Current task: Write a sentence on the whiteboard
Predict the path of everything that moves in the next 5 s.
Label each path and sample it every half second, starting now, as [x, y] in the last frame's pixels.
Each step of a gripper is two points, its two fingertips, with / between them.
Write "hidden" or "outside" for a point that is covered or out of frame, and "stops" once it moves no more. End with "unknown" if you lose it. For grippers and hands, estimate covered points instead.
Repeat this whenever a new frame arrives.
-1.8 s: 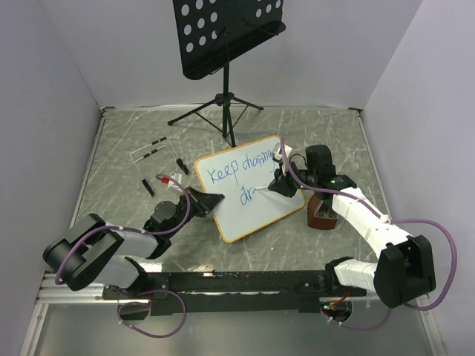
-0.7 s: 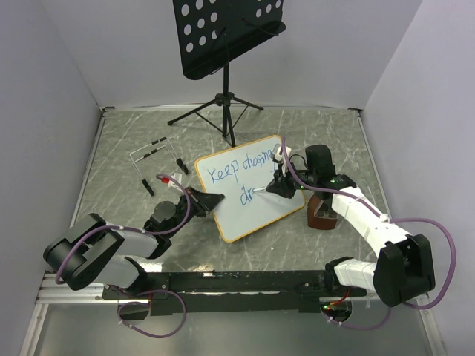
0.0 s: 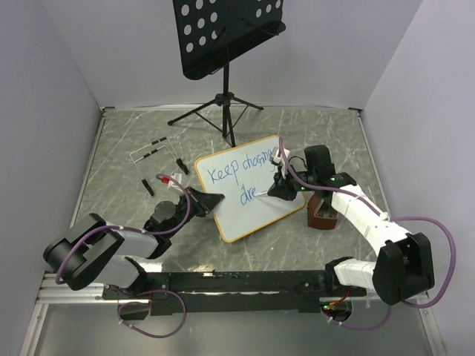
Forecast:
white marker pen: [269, 192] [274, 188] [274, 183] [273, 183] [272, 187] [274, 188] [275, 187] [276, 183] stops
robot's right gripper: [268, 193]/[269, 190] [274, 188]/[275, 186] [274, 182]/[276, 180] [272, 183]/[273, 181] [272, 188]/[273, 186] [273, 189]/[275, 187] [275, 187]/[276, 186] [276, 183]/[277, 181] [277, 186]/[278, 184] [279, 187]/[280, 185] [278, 183]/[279, 181]

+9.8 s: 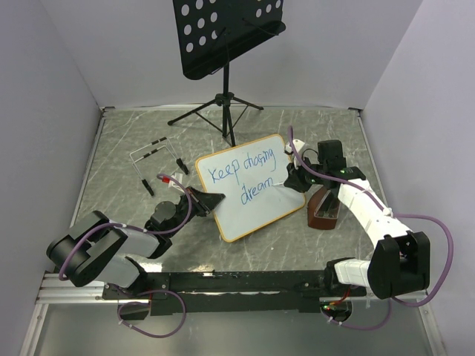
yellow-framed whiteboard: [250, 187] [250, 187] [250, 187] [250, 187] [250, 187] [250, 187] [250, 187] [250, 187] [250, 187] [250, 183] [247, 167]
white marker pen: [286, 182] [286, 182] [288, 180] [289, 178] [289, 175] [288, 174] [288, 177] [289, 180] [289, 179] [294, 168] [312, 160]
robot's left gripper: [223, 195]/[224, 195] [223, 195]/[224, 195] [223, 195]/[224, 195] [223, 195]/[224, 195] [223, 195]/[224, 195] [223, 195]/[224, 195] [223, 195]/[224, 195] [223, 195]/[224, 195] [223, 195]/[224, 195] [222, 194]/[222, 194] [222, 168]/[222, 168]
robot's right gripper: [285, 184]/[286, 182] [286, 183]/[287, 181] [287, 181]/[289, 179] [288, 178]/[290, 177] [289, 176]/[291, 175] [288, 174]/[289, 172] [287, 178]/[289, 176] [291, 179]/[292, 178] [287, 183]/[288, 181] [290, 169]/[292, 167] [312, 161]/[314, 159]

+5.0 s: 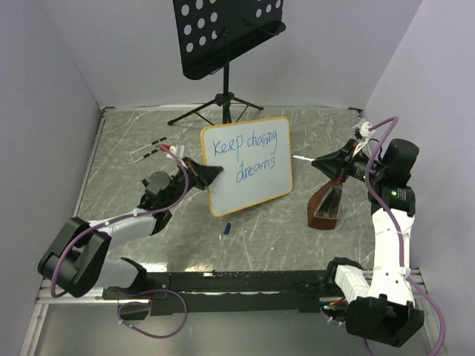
yellow-framed whiteboard: [247, 165] [248, 147] [239, 147] [204, 170] [173, 160] [163, 137] [156, 133] [151, 135] [145, 136] [140, 139] [139, 141]
white marker pen: [312, 160] [311, 163] [309, 165] [309, 168] [308, 169] [308, 169] [308, 169] [308, 169] [307, 170] stops
robot's left gripper: [222, 168]/[222, 168] [229, 148]/[229, 148] [219, 145]/[220, 145] [180, 167]/[181, 168] [153, 157]/[154, 157] [143, 136]/[143, 136] [129, 123]/[130, 123] [128, 136]/[128, 136] [120, 141]/[120, 141] [114, 147]/[115, 147] [113, 148]/[115, 148]
robot's right gripper: [312, 161]/[314, 159] [311, 165]/[312, 163] [311, 166]/[312, 164] [310, 168]/[311, 166] [309, 169]/[310, 167] [309, 170]/[310, 168] [308, 169]/[310, 167] [308, 169]/[309, 167] [308, 169]/[309, 168] [307, 171]/[308, 169] [305, 173]/[307, 171]

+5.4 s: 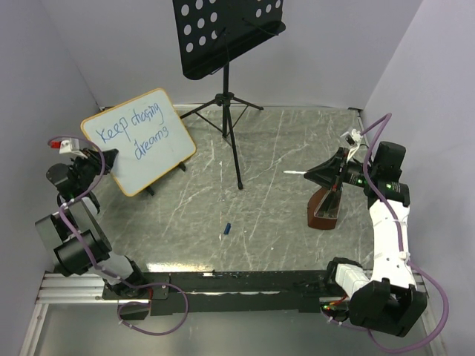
white marker pen: [305, 174] [304, 174] [303, 174] [303, 174] [301, 175] [300, 176] [295, 177] stops
wire easel stand: [157, 162] [156, 161] [156, 161] [156, 160] [150, 158] [138, 159] stops
robot's left gripper: [112, 152]/[115, 151] [110, 154]/[115, 154] [109, 152]/[116, 153] [110, 152]/[119, 154] [103, 163]/[113, 165] [85, 167]/[94, 168] [65, 175]/[89, 171] [73, 150]/[88, 136] [195, 194]/[215, 194] [219, 227]/[232, 230] [221, 228]/[228, 230]
robot's right gripper: [305, 174]/[306, 172] [303, 175]/[304, 173] [302, 175]/[303, 173] [302, 174]/[303, 173] [301, 175]/[302, 173] [299, 176]/[300, 174] [295, 177]/[296, 176] stops

